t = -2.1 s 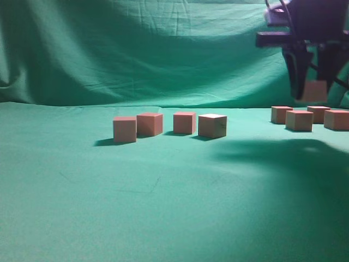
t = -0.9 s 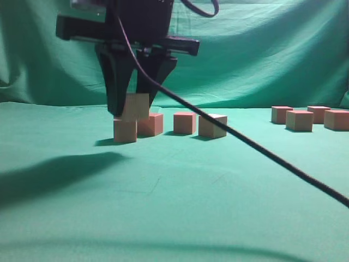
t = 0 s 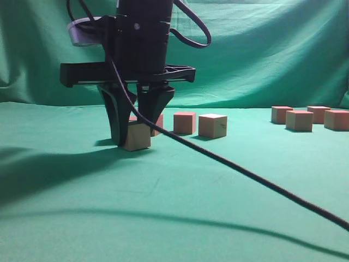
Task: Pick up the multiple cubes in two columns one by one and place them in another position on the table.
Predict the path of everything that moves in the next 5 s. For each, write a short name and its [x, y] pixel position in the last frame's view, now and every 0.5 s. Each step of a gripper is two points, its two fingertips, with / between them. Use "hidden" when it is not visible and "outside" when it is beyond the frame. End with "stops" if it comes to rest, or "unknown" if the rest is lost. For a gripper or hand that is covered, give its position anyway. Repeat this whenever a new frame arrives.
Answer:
pink cube: hidden hidden hidden hidden hidden hidden hidden hidden hidden [315, 26] [224, 46]
black robot gripper: [120, 146]/[146, 134] [118, 145]/[152, 136] [105, 99]/[163, 90] outside outside outside outside [348, 126]/[348, 128] [348, 90]/[348, 90] [303, 30]/[333, 27] [211, 49]/[238, 46]

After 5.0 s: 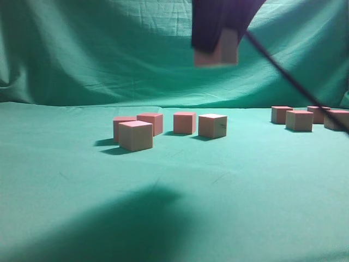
pink cube: [216, 48] [172, 105] [161, 131] [161, 137] [164, 138] [168, 140] stops
pink cube: [299, 121] [299, 121] [299, 121] [299, 121] [299, 121] [299, 121] [299, 121] [299, 121] [299, 121] [298, 91] [298, 58]
black robot gripper: [204, 51]/[230, 47] [162, 109]/[182, 102] [152, 137]/[172, 127] [152, 143]/[172, 132] [154, 145]/[175, 133] [157, 127]/[194, 110] [163, 17]/[201, 10] [284, 38]/[330, 36] [283, 86]/[325, 89] [282, 70]/[319, 71] [282, 48]/[315, 47]

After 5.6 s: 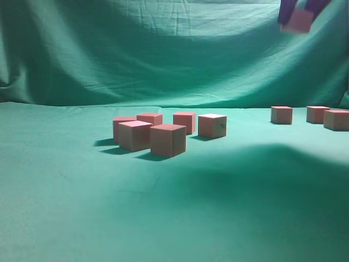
pink cube: [297, 21] hidden [223, 20] [218, 95] [213, 119] [209, 141] [207, 149] stops
black robot gripper: [283, 24]/[311, 21] outside [202, 22]/[240, 15] [197, 99]/[232, 94] [192, 123]/[228, 118] [188, 145]/[223, 139] [169, 139]/[236, 142] [196, 74]/[252, 69] [285, 50]/[327, 47] [327, 69]/[348, 69] [327, 104]/[348, 105]

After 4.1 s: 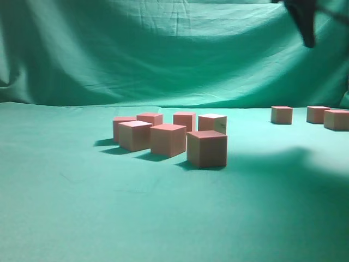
pink cube: [337, 120] [337, 120] [337, 120] [342, 120] hidden hidden hidden [207, 123] [206, 135] [204, 156] [202, 157]
black robot gripper: [310, 47]/[348, 46] [332, 76]/[348, 77] [325, 113]/[348, 114] [331, 124]/[348, 124] outside outside outside [187, 135]/[221, 117] [186, 148]/[219, 129] [185, 169]/[215, 150] [183, 169]/[213, 151]

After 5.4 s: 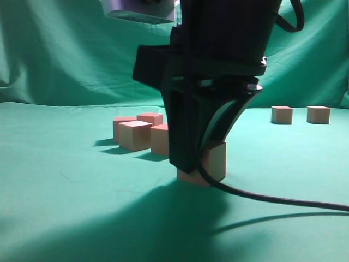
pink cube: [282, 115] [282, 115] [282, 115] [282, 115] [282, 115] [282, 115] [283, 110] [291, 72] [286, 2] [212, 23] [140, 93]
black robot gripper: [183, 170]/[213, 151] [180, 187]/[233, 153] [205, 108]/[248, 86] [242, 46]/[284, 31] [279, 63]/[316, 59] [265, 102]/[297, 101] [268, 114]/[295, 112] [276, 96]/[296, 92] outside [196, 27]/[223, 17] [120, 102]/[151, 85]

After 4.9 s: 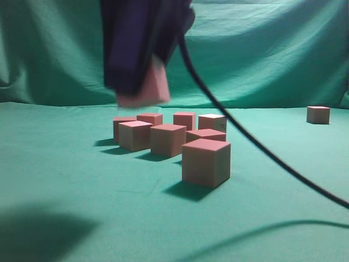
pink cube: [142, 82] [133, 129] [131, 152] [136, 164] stops
pink cube: [318, 115] [318, 115] [318, 115] [318, 115] [318, 115] [318, 115] [318, 115] [318, 115] [319, 115] [321, 110] [323, 86]
black robot gripper: [123, 91]/[153, 74] [113, 140]/[144, 121] [112, 164]/[143, 142] [112, 171]/[148, 147] [110, 109]/[147, 102] outside outside [305, 64]/[340, 65] [306, 87]/[341, 88] [309, 116]/[341, 116] [312, 93]/[334, 90]

